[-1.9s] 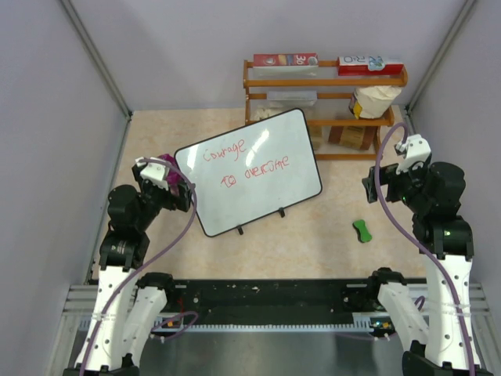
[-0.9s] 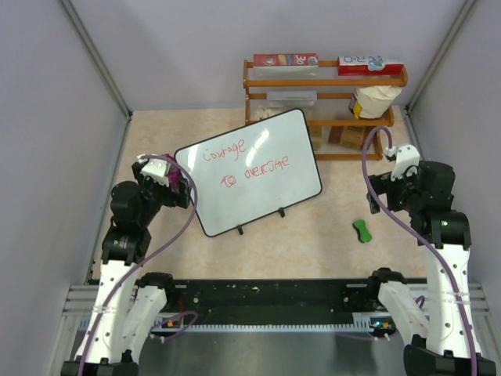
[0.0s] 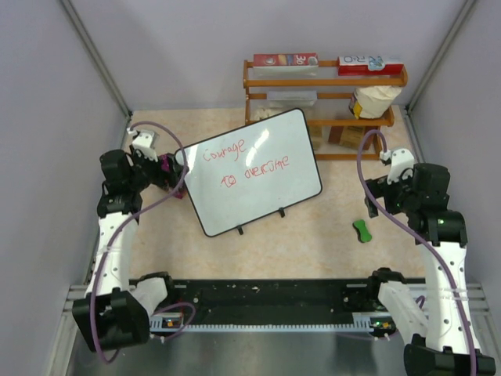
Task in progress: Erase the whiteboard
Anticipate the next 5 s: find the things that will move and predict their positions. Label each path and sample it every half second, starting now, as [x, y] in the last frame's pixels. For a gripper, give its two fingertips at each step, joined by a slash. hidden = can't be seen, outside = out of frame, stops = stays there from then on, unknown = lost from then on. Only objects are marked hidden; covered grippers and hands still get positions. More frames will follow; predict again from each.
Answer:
robot's left gripper: [165, 161]/[188, 167] [182, 158]/[197, 166] [188, 159]/[196, 164] [192, 161]/[195, 163] stops
robot's right gripper: [366, 200]/[398, 189] [365, 202]/[397, 190] [366, 203]/[397, 191] [368, 207]/[397, 193] [366, 224]/[384, 212] [359, 232]/[373, 223] [359, 230]/[371, 222] [359, 232]/[370, 225] [359, 233]/[368, 227] stops

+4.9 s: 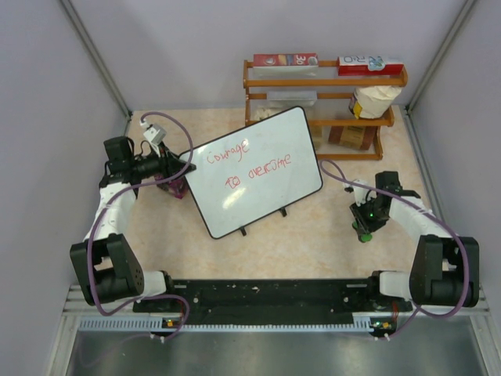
green eraser: [362, 231] [361, 216] [340, 177] [299, 154] [253, 154] [228, 161] [219, 165] [214, 172] [215, 168] [225, 156] [248, 139]
robot's left gripper: [192, 163]/[195, 166] [192, 163]/[195, 166] [192, 165]/[195, 168] [192, 169]/[196, 172] [196, 170]/[200, 173] [196, 171]/[200, 174] [196, 172]/[200, 175] stops
robot's right gripper: [360, 232]/[365, 229] [361, 219]/[366, 216] [341, 179]/[346, 175] [300, 155]/[304, 151] [257, 150]/[261, 145] [226, 162]/[230, 157] [218, 165]/[221, 160] [213, 173]/[216, 168] [215, 169]/[218, 163] [223, 156]/[227, 151] [251, 135]/[256, 131]

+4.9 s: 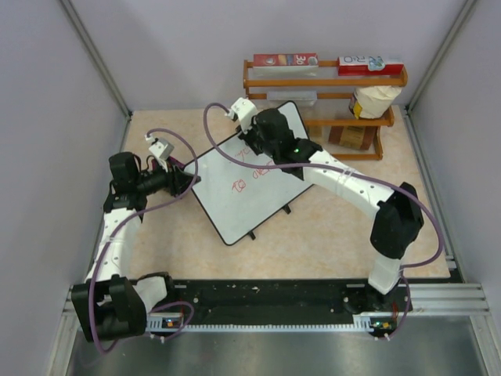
green eraser: [247, 139] [256, 139] [249, 145] [229, 162] [225, 167] [231, 163] [247, 150] [269, 134] [277, 125] [261, 134] [233, 154]
robot's right gripper: [247, 136]/[252, 132] [257, 136]/[261, 132] [250, 142]/[254, 138] [227, 164]/[231, 159] [222, 171]/[225, 167] [228, 166]/[231, 161] [248, 151]/[252, 147] [268, 135]/[272, 132] [276, 125]/[281, 121] [260, 133]/[264, 129] [229, 159]/[232, 154]

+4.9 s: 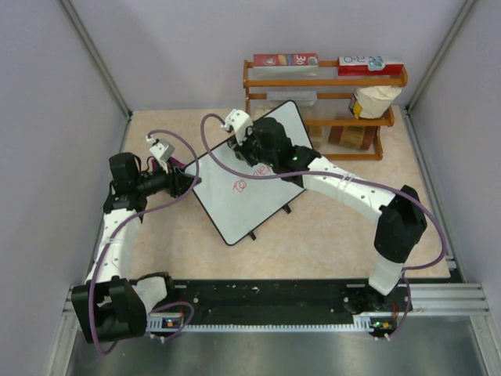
green eraser: [238, 149] [219, 170] [237, 160] [258, 148] [285, 136] [288, 136] [264, 151] [238, 182] [227, 198] [233, 192] [247, 175]
robot's right gripper: [237, 150]/[241, 146] [220, 172]/[223, 167] [226, 169]/[229, 164] [257, 149]/[261, 145] [292, 132]/[296, 129] [287, 136]/[291, 133] [261, 153]/[265, 150] [237, 184]/[240, 179] [227, 201]/[230, 196] [231, 194]/[234, 189] [247, 174]/[250, 170]

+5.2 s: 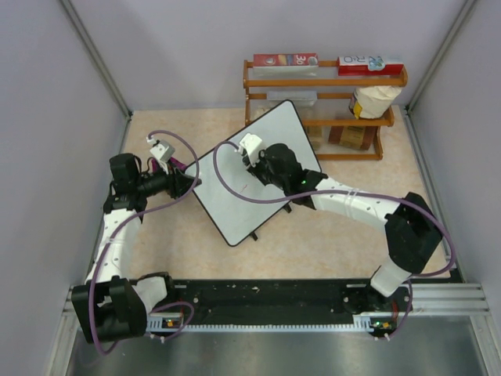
green eraser: [254, 167] [271, 151] [294, 142] [294, 140] [289, 143] [273, 149] [241, 176] [236, 184] [247, 171] [269, 155] [290, 146]
robot's right gripper: [253, 166]/[257, 162] [272, 151]/[275, 148] [296, 140]/[300, 137] [293, 141]/[297, 138] [286, 144]/[290, 141] [271, 151]/[275, 148] [242, 176]/[245, 172] [233, 190]/[235, 185] [246, 174]/[249, 170] [267, 156]/[271, 153] [294, 146]/[298, 143]

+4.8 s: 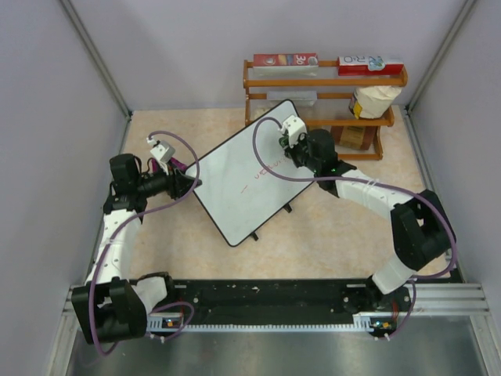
green eraser: [288, 146] [294, 145] [287, 149] [265, 160] [250, 176] [241, 186] [245, 181] [266, 168] [286, 156] [292, 154] [269, 175]
robot's right gripper: [288, 148]/[292, 145] [295, 147]/[298, 144] [285, 151]/[289, 148] [264, 162]/[268, 158] [245, 182]/[248, 178] [241, 188]/[243, 184] [246, 183]/[249, 178] [265, 169]/[268, 166] [289, 158]/[292, 155] [292, 157]/[295, 154] [265, 176]/[268, 172]

